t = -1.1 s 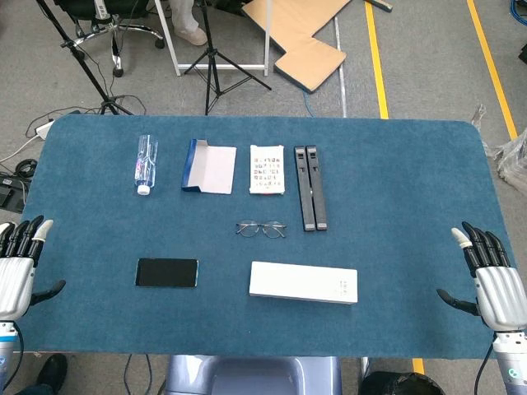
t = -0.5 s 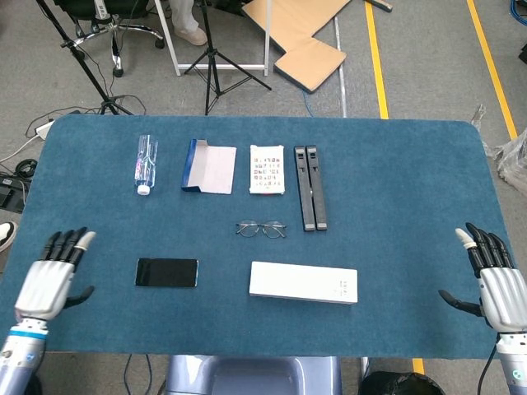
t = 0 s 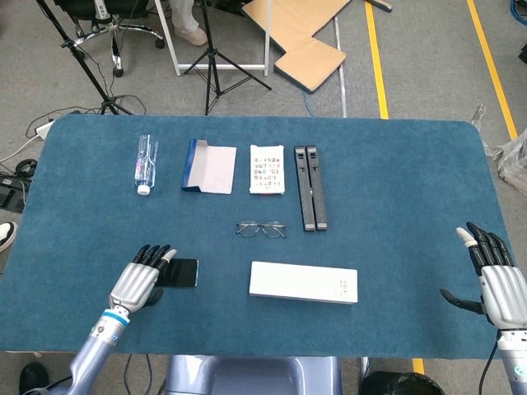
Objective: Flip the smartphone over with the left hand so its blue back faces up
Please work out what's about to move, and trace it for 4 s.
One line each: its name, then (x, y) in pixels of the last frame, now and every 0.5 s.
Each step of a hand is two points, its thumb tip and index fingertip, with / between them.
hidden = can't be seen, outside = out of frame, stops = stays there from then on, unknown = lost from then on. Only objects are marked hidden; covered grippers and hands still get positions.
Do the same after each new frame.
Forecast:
smartphone with blue back: (167, 272) (167, 272) (168, 268) (169, 267) (166, 277) (171, 275) (174, 258) (172, 240) (172, 240)
left robot hand: (161, 290)/(175, 251) (165, 289)/(179, 251) (167, 283)/(181, 251) (167, 284)/(182, 251) (161, 295)/(179, 265) (166, 288)/(184, 263) (170, 259)/(186, 237) (166, 231)/(179, 207) (146, 223)/(149, 179)

